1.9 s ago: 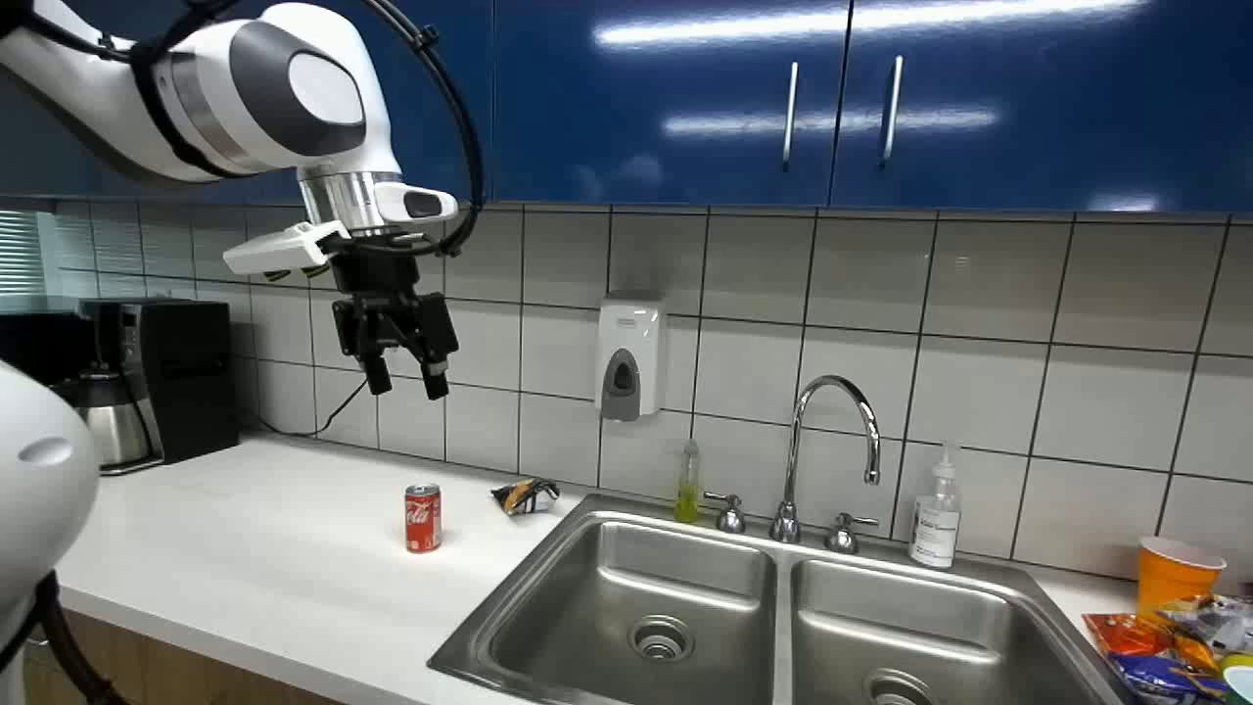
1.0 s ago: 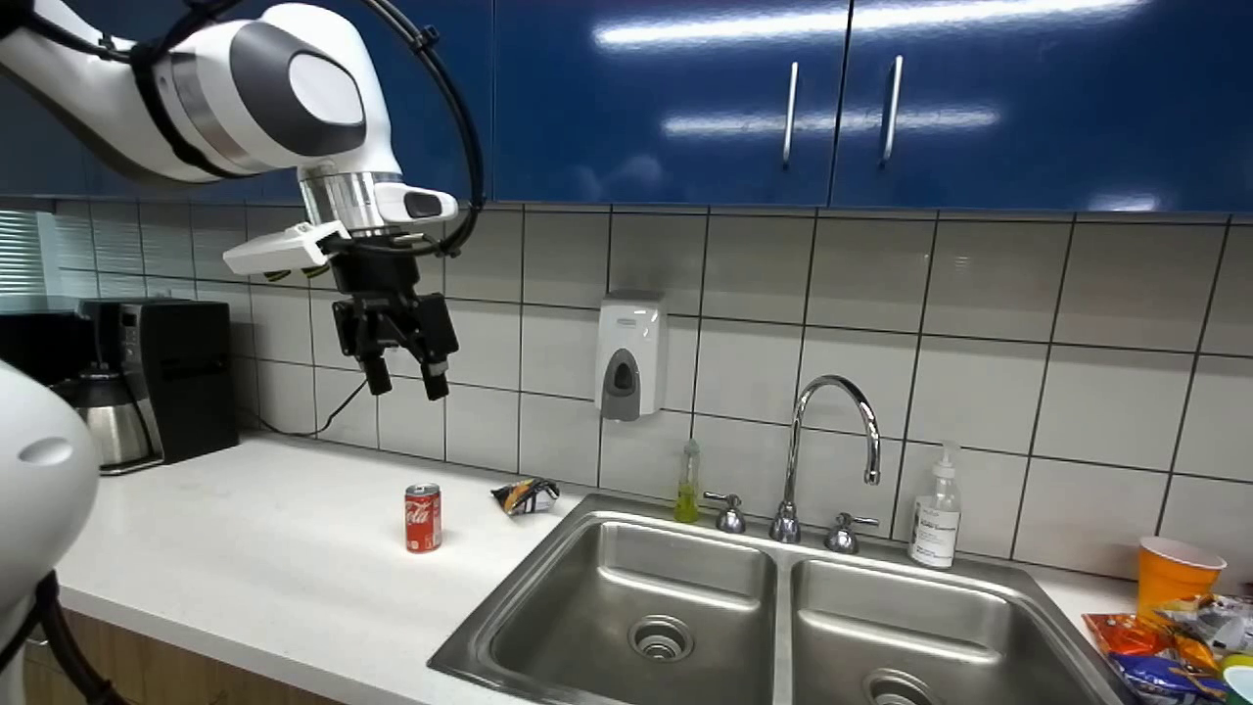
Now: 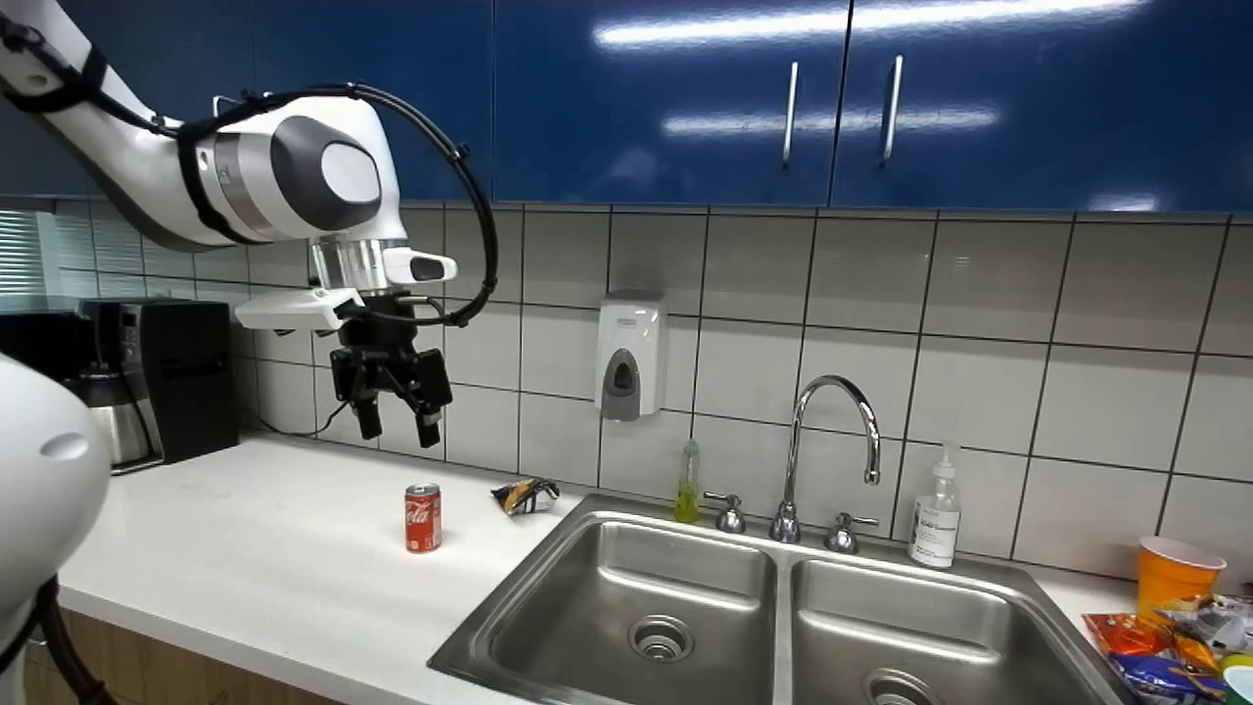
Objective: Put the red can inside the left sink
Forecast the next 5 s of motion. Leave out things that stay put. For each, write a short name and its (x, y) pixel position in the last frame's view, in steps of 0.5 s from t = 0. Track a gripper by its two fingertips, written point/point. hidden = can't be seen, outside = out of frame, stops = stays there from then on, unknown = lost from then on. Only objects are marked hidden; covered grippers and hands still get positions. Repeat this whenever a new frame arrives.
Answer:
gripper: (432, 443)/(375, 438) (426, 469)/(368, 462) (429, 492)/(372, 483) (439, 500)/(383, 493) (442, 493)/(389, 488) (443, 487)/(391, 482) (452, 485)/(401, 481) (444, 481)/(393, 479) (439, 482)/(388, 481) (435, 488)/(383, 487) (434, 495)/(382, 494)

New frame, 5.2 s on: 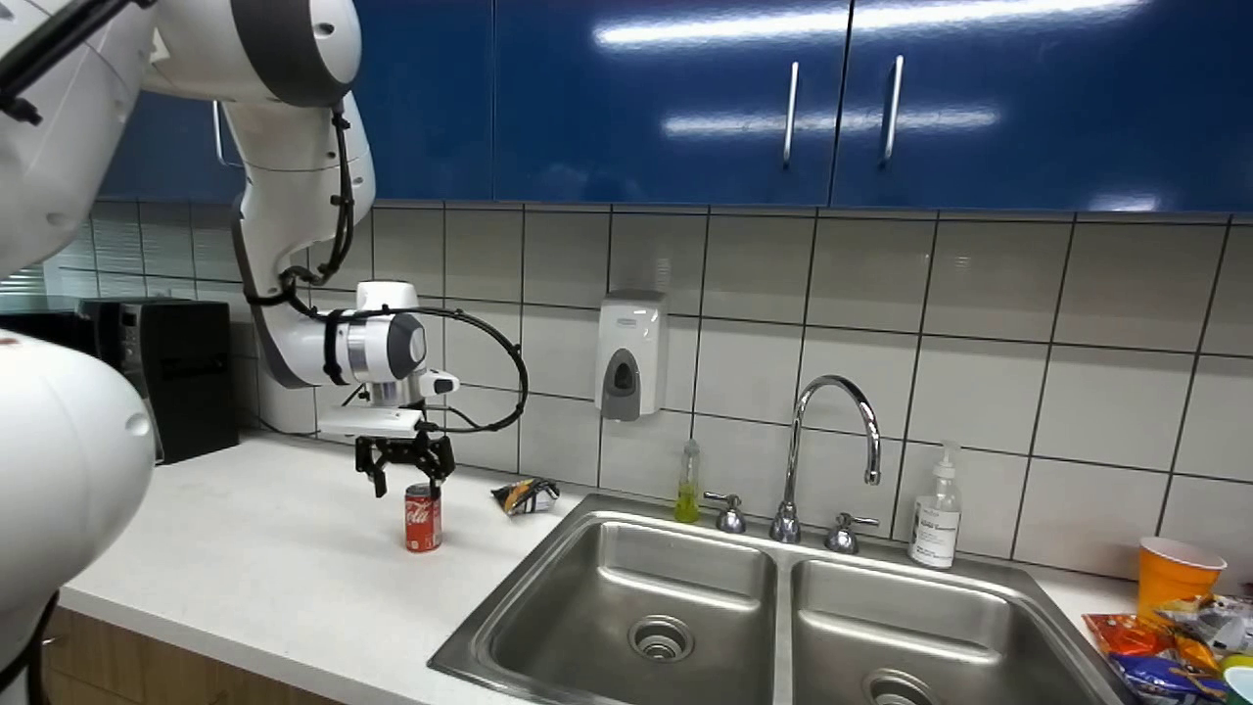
gripper: (435, 497)/(383, 496) (438, 503)/(386, 501) (442, 506)/(391, 505) (446, 507)/(395, 506) (447, 507)/(397, 506) (447, 507)/(398, 506) (440, 512)/(406, 511) (439, 512)/(407, 511) (439, 512)/(406, 511) (435, 511)/(402, 511) (431, 499)/(398, 499)

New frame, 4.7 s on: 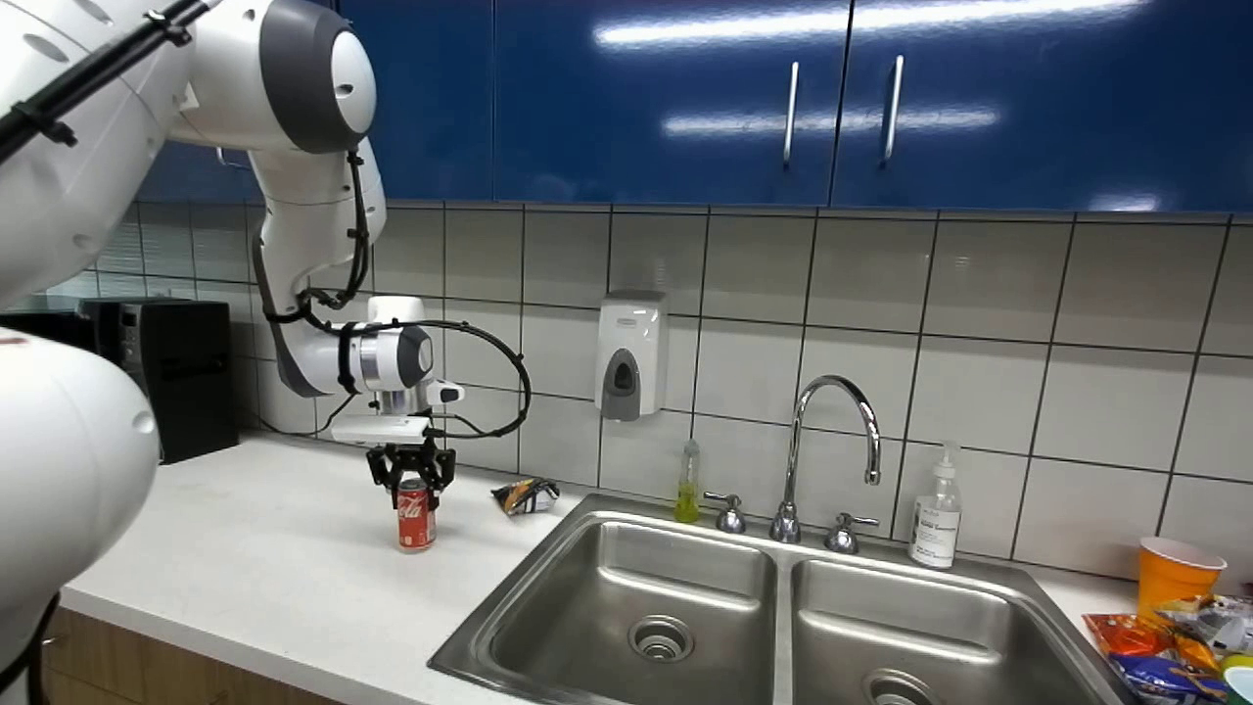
red soda can: (415, 513) (408, 504) (400, 495) (389, 482) (377, 473) (371, 472) (382, 477) (395, 482) (416, 492) (436, 503) (452, 521)
gripper: (433, 508)/(400, 507) (430, 495)/(396, 495) (421, 491)/(386, 490) (409, 477)/(372, 475) (396, 467)/(358, 465) (392, 467)/(354, 464) (403, 471)/(365, 468) (416, 477)/(379, 473) (435, 487)/(398, 483) (456, 496)/(420, 493) (471, 514)/(436, 509)

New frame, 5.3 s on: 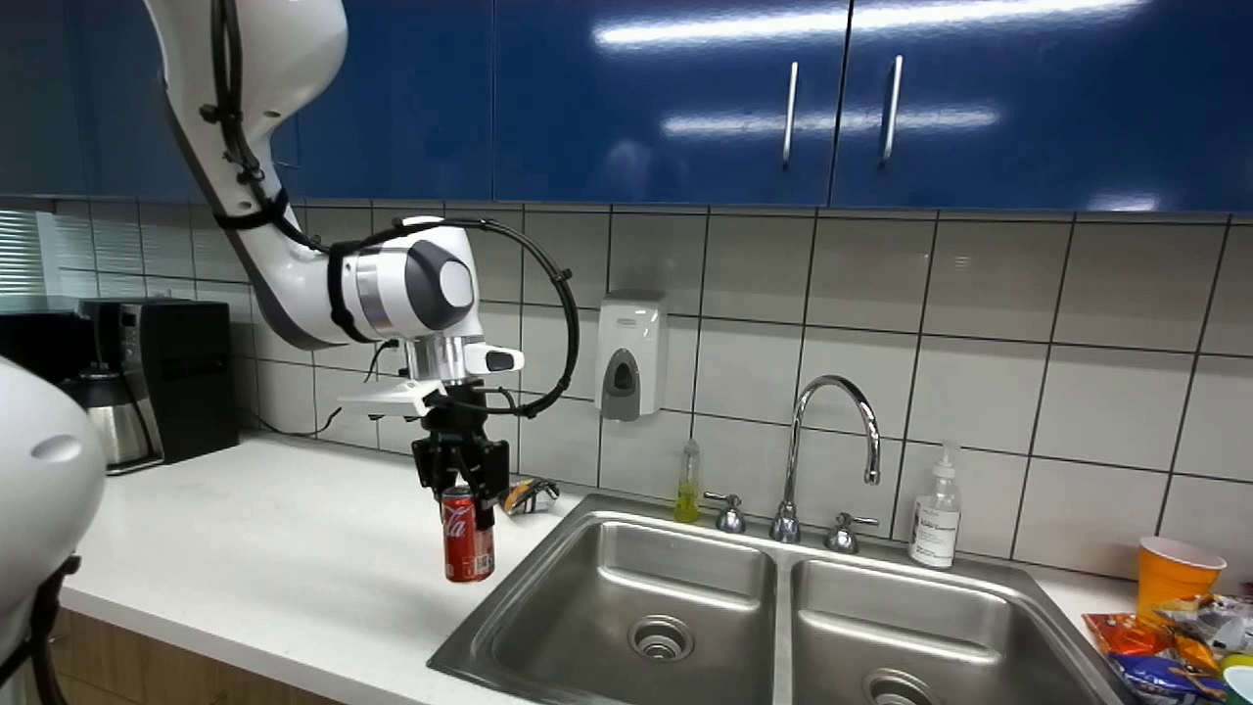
red soda can: (466, 535) (497, 556) (531, 578) (567, 585) (598, 588) (615, 590) (621, 591) (620, 590) (608, 594) (598, 608) (592, 628)
gripper: (486, 526)/(451, 522) (518, 546)/(482, 542) (549, 567)/(513, 563) (585, 578)/(548, 573) (621, 581)/(586, 577) (633, 582)/(599, 581) (641, 583)/(608, 582) (639, 584)/(607, 581) (624, 589)/(594, 583) (613, 603)/(585, 595) (606, 625)/(579, 616)

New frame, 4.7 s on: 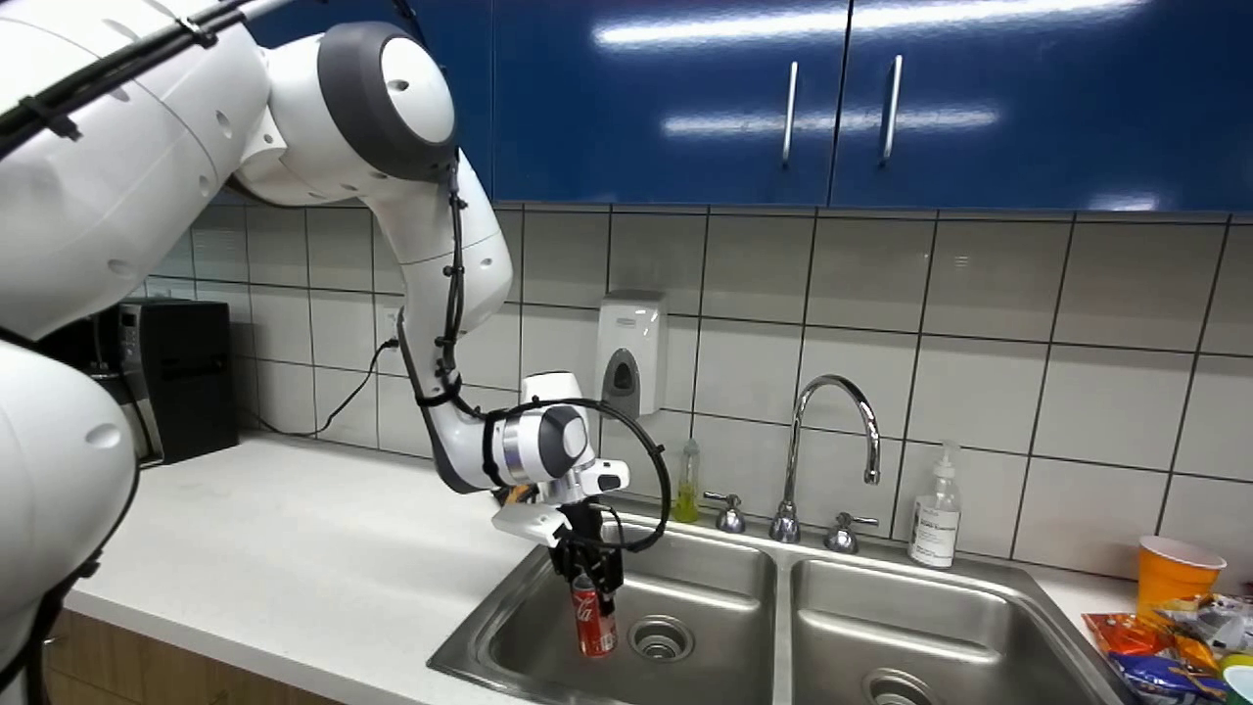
red soda can: (593, 617) (591, 637) (587, 650) stops
gripper: (608, 613)/(581, 604) (605, 634)/(578, 625) (602, 647)/(575, 637) (600, 656)/(573, 645) (600, 656)/(573, 646) (604, 652)/(564, 637) (601, 646)/(561, 633) (583, 637)/(542, 623) (587, 610)/(545, 599) (585, 571)/(539, 565) (571, 544)/(525, 540)

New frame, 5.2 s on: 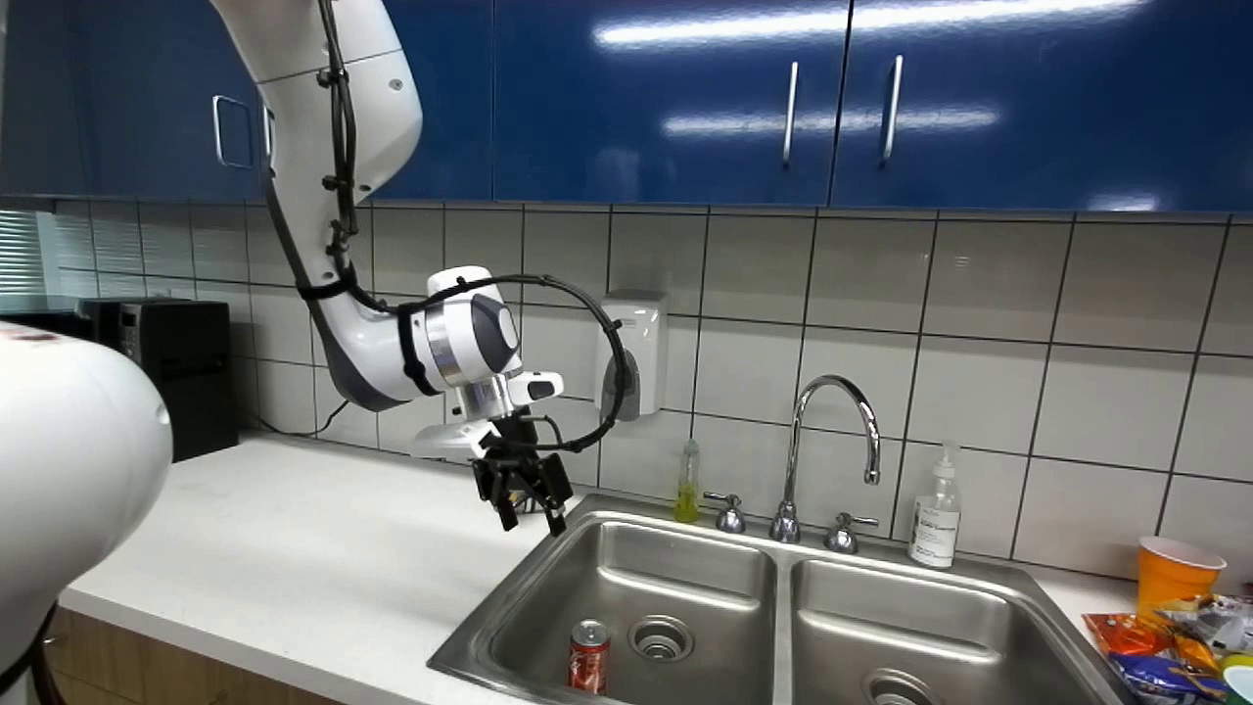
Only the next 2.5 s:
gripper: (559, 532)/(512, 529) (522, 511)/(475, 508) (491, 507)/(446, 501) (477, 498)/(433, 490) stops

